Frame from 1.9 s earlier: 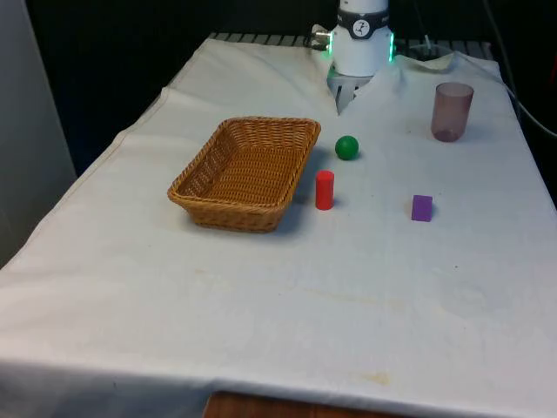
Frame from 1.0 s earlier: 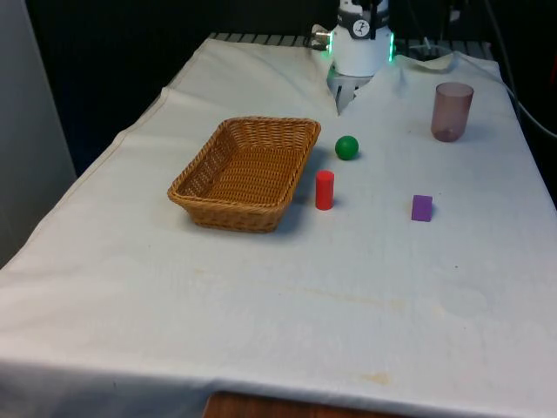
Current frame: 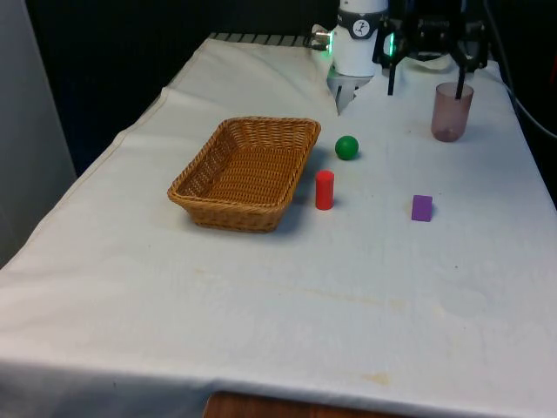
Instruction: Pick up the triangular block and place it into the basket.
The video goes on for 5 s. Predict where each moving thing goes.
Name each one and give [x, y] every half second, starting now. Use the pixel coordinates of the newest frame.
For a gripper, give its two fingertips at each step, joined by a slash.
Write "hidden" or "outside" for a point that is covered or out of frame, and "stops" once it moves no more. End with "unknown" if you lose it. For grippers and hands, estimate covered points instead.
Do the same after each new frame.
purple triangular block: [422, 208] [422, 208] [422, 208] [422, 208] [422, 208] [422, 208] [423, 202] [424, 189] [429, 154] [434, 119] [429, 109]
black two-finger gripper: [390, 94]/[458, 98] [395, 120]/[462, 126] [405, 152]/[469, 158] [397, 172]/[460, 178] [395, 188]/[453, 192] [396, 200]/[448, 204] [403, 199]/[441, 202] [412, 189]/[436, 192] [416, 155]/[441, 157] [420, 121]/[447, 122] [416, 111]/[442, 112]

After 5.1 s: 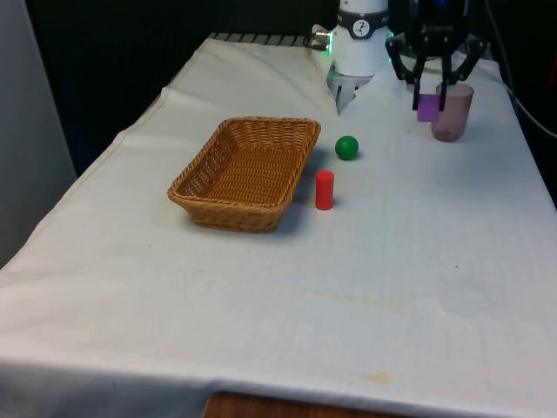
purple triangular block: [428, 108] [395, 109] [357, 109] [317, 109] [283, 107] [255, 106] [255, 112] [253, 130] [250, 152] [244, 168] [235, 172]
black two-finger gripper: [415, 110]/[441, 111] [382, 111]/[408, 112] [345, 111]/[370, 112] [305, 109]/[330, 112] [272, 108]/[296, 111] [245, 106]/[267, 111] [244, 112]/[267, 116] [243, 129]/[265, 135] [241, 152]/[263, 158] [236, 163]/[267, 171] [229, 159]/[273, 171]

